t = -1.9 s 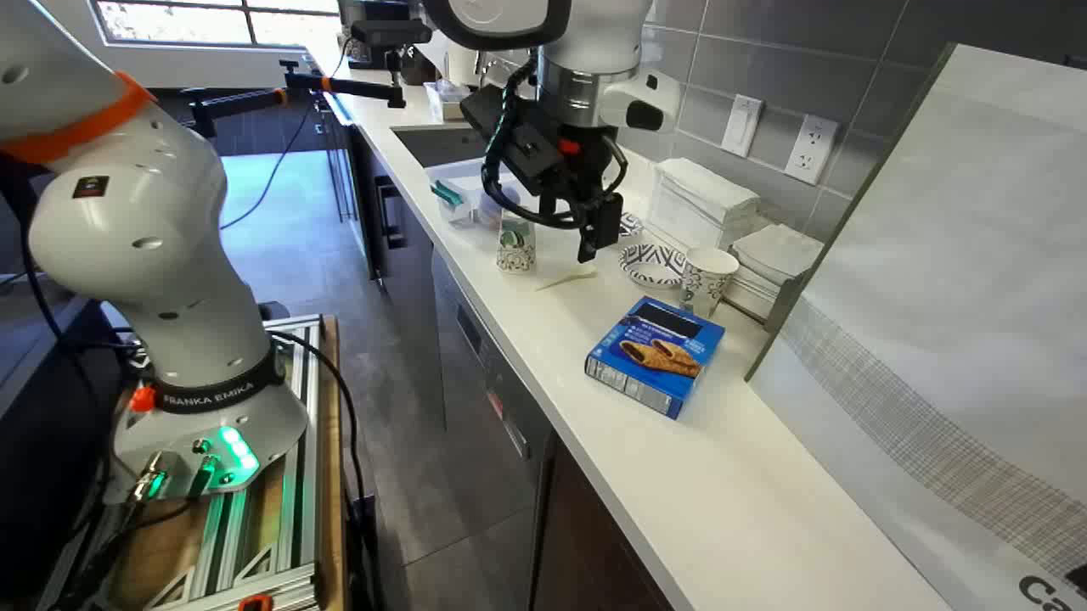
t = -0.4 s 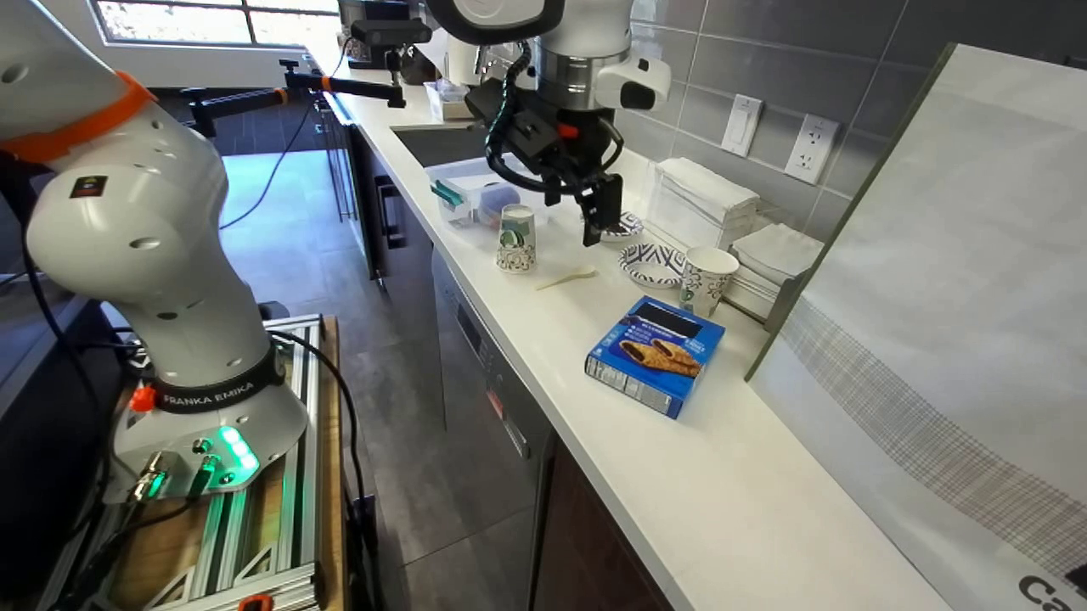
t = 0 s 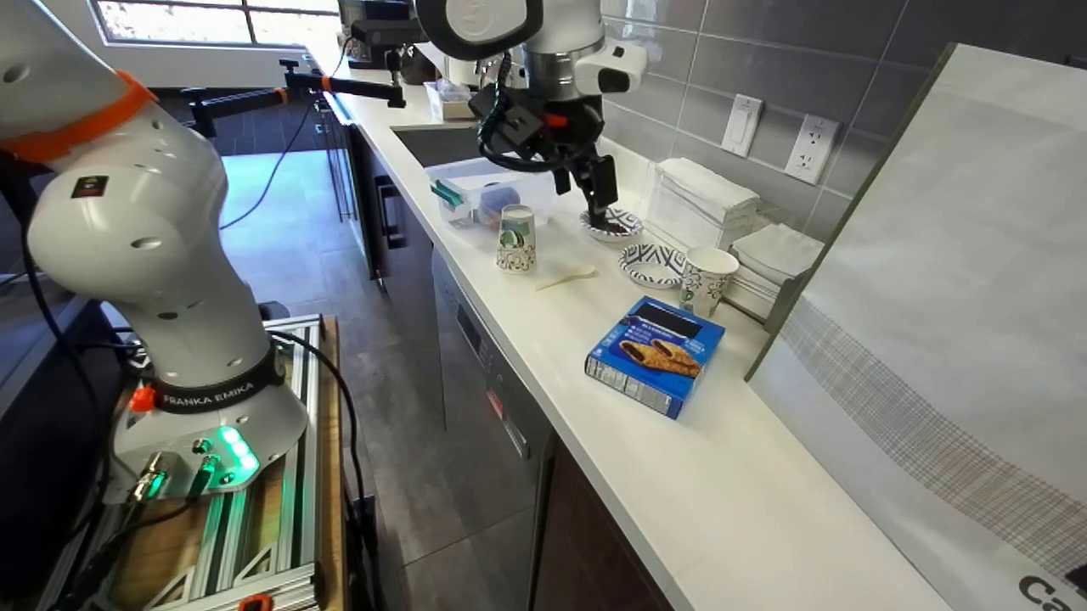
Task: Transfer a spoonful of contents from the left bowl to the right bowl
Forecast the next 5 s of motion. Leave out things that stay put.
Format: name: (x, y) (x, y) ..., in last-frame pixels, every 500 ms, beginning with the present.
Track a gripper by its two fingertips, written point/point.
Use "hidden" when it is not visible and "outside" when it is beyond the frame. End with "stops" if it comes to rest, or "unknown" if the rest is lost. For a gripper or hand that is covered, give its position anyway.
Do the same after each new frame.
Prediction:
cream plastic spoon: (569, 278) (569, 278) (569, 278) (569, 278) (569, 278) (569, 278) (569, 278) (569, 278) (568, 273) (566, 264) (568, 255)
gripper: (597, 224)/(565, 196) (588, 237)/(559, 215) (580, 255)/(553, 235) (575, 263)/(551, 243) (576, 272)/(555, 253) (575, 281)/(558, 266) (570, 282)/(562, 276) (573, 278)/(566, 273) (577, 279)/(572, 275) (569, 275)/(564, 272) (578, 252)/(573, 251)

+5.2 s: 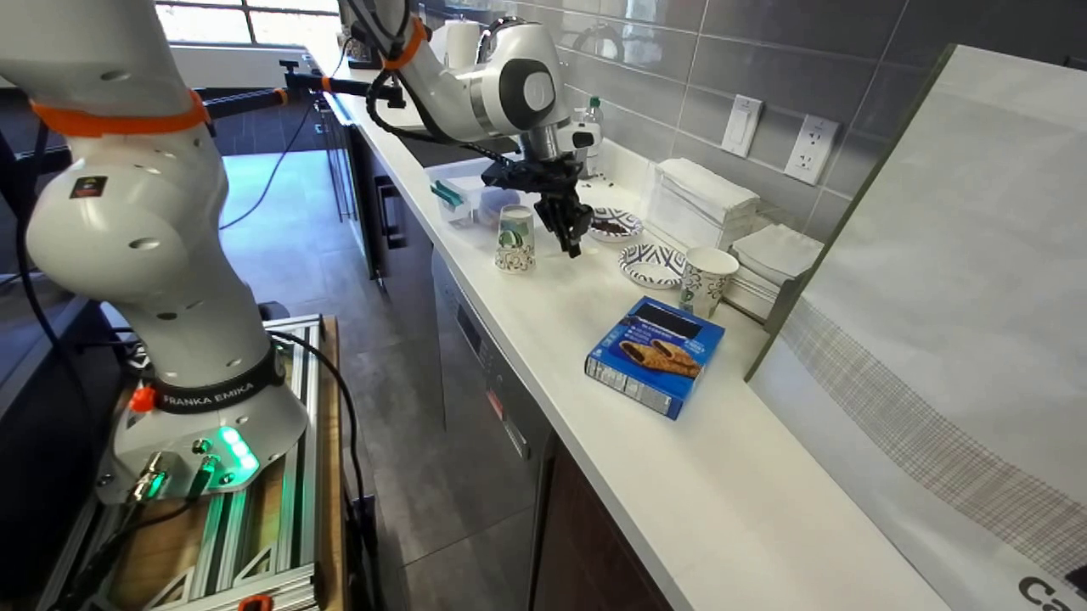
cream plastic spoon: (571, 251) (591, 223) (602, 209) (605, 211) (609, 215) (611, 219) (613, 223) (621, 226) (625, 227) (622, 224) (617, 224)
gripper: (576, 255)/(570, 254) (593, 228)/(587, 227) (609, 210)/(602, 209) (613, 206)/(606, 205) (616, 216)/(609, 215) (620, 218)/(613, 218) (618, 223)/(611, 224) (632, 227)/(625, 229) (638, 230)/(631, 232) (631, 227)/(625, 229) (626, 224)/(620, 227)

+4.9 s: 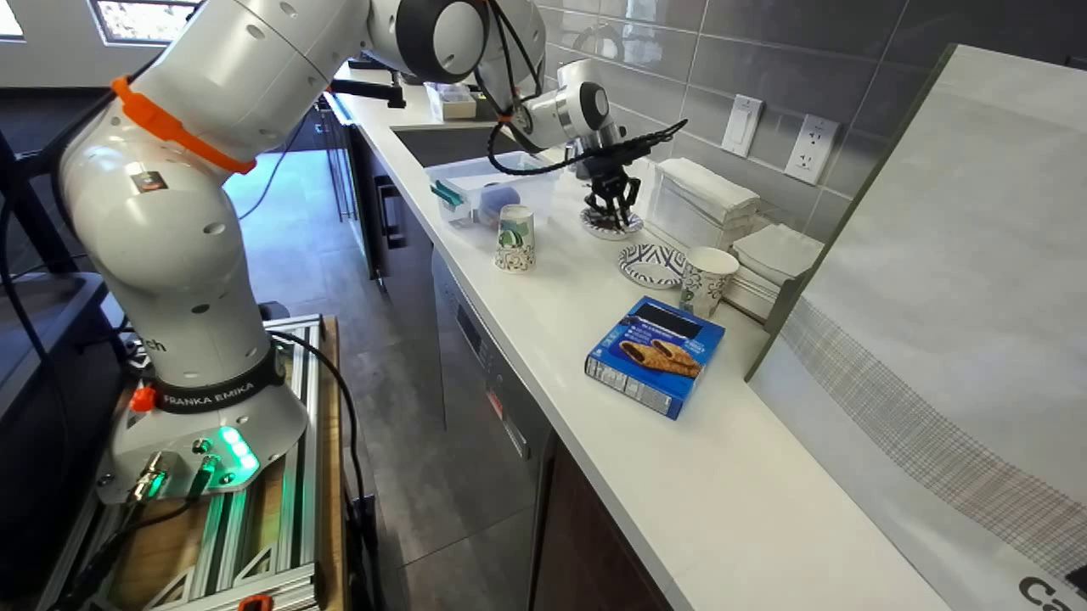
cream plastic spoon: (618, 224) (608, 222) (600, 221) (599, 216) (601, 210) (601, 204) (605, 214) (621, 235) (636, 249) (644, 254) (645, 252)
gripper: (627, 225)/(621, 227) (614, 222)/(608, 224) (605, 223)/(599, 224) (603, 219)/(597, 220) (609, 210)/(602, 210) (609, 203)/(603, 202) (612, 214)/(606, 212) (628, 234)/(622, 232) (643, 249)/(637, 247) (654, 255)/(647, 255) (654, 252)/(647, 253)

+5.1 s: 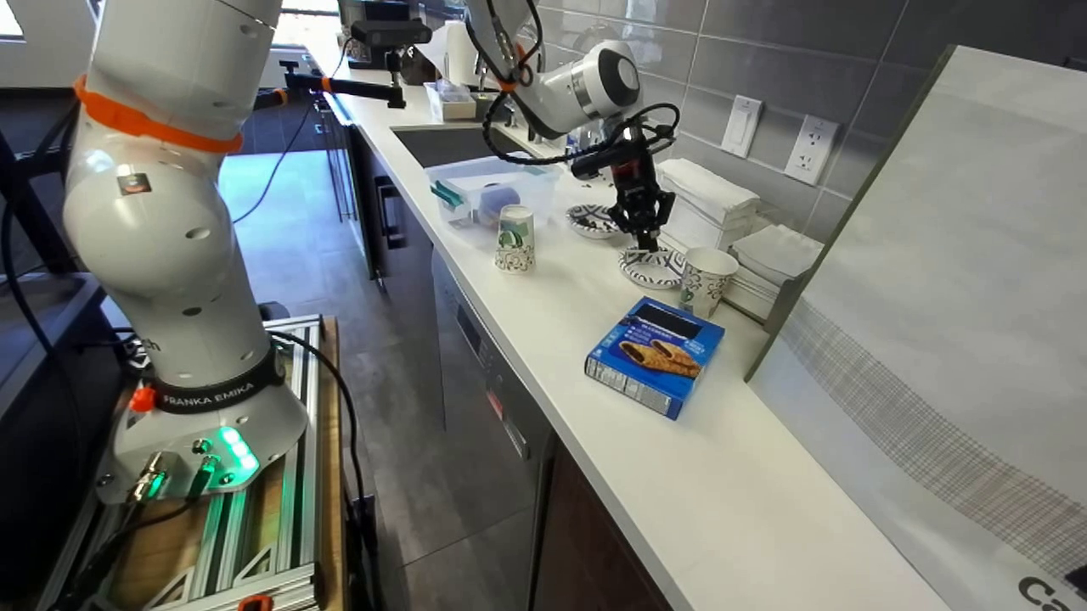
cream plastic spoon: (645, 251) (656, 248) (662, 248) (660, 245) (642, 237) (620, 227) (603, 233) (587, 245) (582, 258) (579, 276) (579, 283)
gripper: (656, 251)/(648, 252) (666, 243)/(659, 247) (673, 237)/(666, 242) (671, 236)/(664, 241) (646, 238)/(639, 240) (628, 225)/(621, 225) (608, 232)/(602, 230) (591, 245)/(584, 242) (587, 255)/(581, 252) (582, 273)/(575, 269) (594, 250)/(566, 235)

